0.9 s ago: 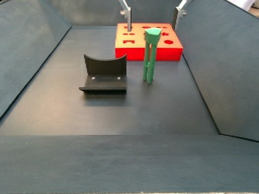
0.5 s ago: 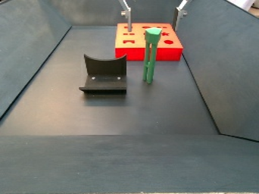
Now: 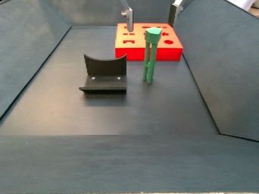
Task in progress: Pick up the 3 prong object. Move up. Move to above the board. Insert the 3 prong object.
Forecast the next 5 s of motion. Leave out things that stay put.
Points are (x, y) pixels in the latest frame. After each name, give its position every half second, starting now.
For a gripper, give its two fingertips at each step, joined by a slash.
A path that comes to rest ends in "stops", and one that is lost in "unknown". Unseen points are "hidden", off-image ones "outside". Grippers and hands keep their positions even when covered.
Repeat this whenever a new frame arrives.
green three-prong peg: (151, 54) (151, 54) (151, 54) (151, 54) (152, 54) (153, 53) (155, 52) (155, 47) (156, 27) (157, 6) (156, 0)
gripper: (133, 30)/(169, 26) (138, 33)/(167, 25) (145, 41)/(165, 31) (147, 45)/(163, 34) (151, 50)/(159, 42) (151, 49)/(157, 43) (155, 48)/(160, 42) (155, 42)/(161, 36) (157, 21)/(164, 16) outside outside

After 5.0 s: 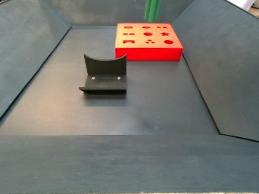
green three-prong peg: (156, 0) (152, 0) hidden hidden hidden (150, 6) (150, 12) (150, 16) (151, 18) (152, 20) (150, 24)
gripper: outside outside outside outside outside outside (144, 0)/(156, 0) (145, 5)/(157, 5) (146, 7)/(157, 7) (147, 8)/(158, 8) (145, 16)/(156, 16)

